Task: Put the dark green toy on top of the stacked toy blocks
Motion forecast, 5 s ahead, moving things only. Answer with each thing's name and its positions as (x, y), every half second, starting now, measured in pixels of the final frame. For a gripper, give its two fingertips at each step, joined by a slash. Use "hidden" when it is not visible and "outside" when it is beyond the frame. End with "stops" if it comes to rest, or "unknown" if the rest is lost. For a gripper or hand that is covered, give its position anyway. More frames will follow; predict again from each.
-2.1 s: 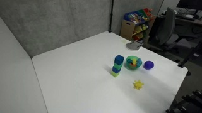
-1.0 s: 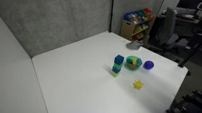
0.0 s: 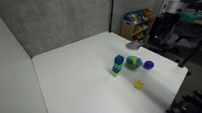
gripper: (163, 39)/(156, 41) (154, 46)/(147, 49) (145, 49)/(140, 53) (139, 48)/(136, 52) (137, 49)/(134, 54) (133, 52)/(131, 57) (131, 54)/(130, 60) (131, 57)/(130, 63) (130, 57)/(130, 63) (131, 58)/(131, 64) (130, 60)/(130, 63)

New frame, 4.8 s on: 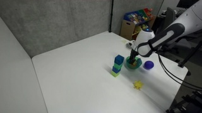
dark green toy: (130, 61) (130, 60) (130, 56) (129, 50) (128, 45) (124, 40) (122, 42) (121, 45) (121, 48) (121, 50) (120, 51)
small yellow toy: (134, 62) (135, 62) (133, 60) (133, 60) (133, 60) (137, 61) (139, 63) stops
light blue toy: (139, 62) (139, 61) (137, 62) (136, 62) (136, 62) (138, 65) (138, 67) (138, 66) (138, 66) (138, 66) hidden
gripper: (130, 60)/(130, 63) (130, 59)/(130, 62) (130, 56)/(130, 57) (130, 53)/(130, 53) (129, 46)/(129, 47) (124, 41)/(124, 41) (122, 43)/(122, 43) (122, 47)/(122, 47) (121, 49)/(121, 49) (121, 51)/(121, 52) (120, 51)/(120, 52)

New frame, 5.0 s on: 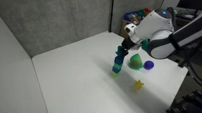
dark green toy: (120, 51) (119, 53) (119, 54) (118, 54) (116, 52) (118, 54) stops
gripper: (120, 51)/(120, 52) (119, 53)/(119, 54) (119, 54)/(119, 54) (119, 54)/(119, 54) (118, 52)/(118, 57) (119, 48)/(119, 57) (120, 44)/(119, 52) (125, 41)/(123, 47) (135, 36)/(133, 40) (148, 31)/(147, 34) (161, 25)/(159, 26)

